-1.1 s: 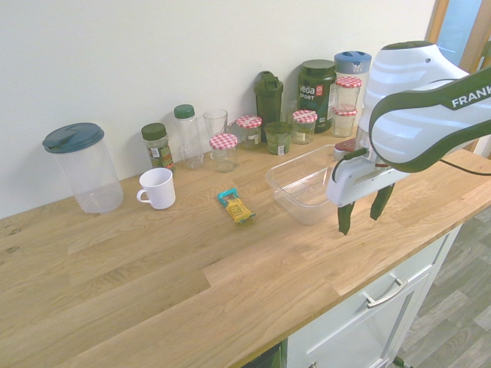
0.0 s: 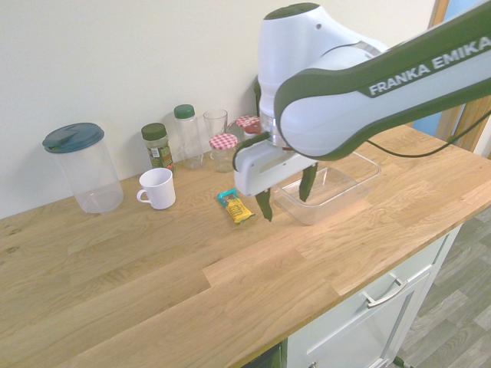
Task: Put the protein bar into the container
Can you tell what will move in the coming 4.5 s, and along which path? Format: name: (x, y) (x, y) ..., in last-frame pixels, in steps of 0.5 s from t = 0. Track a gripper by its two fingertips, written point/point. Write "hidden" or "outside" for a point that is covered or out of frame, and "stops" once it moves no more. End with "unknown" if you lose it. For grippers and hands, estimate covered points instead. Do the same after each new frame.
yellow and teal protein bar: (236, 206) (236, 206) (236, 206) (236, 206) (236, 206) (235, 205) (245, 192) (288, 161) (304, 166) (305, 182)
robot gripper: (270, 221)/(304, 202) (234, 217)/(268, 200) (231, 218)/(262, 202) (229, 220)/(259, 206) (234, 221)/(255, 211) (237, 216)/(251, 209) (247, 204)/(261, 197) (292, 173)/(305, 168) (308, 178)/(320, 173) (308, 192)/(321, 187)

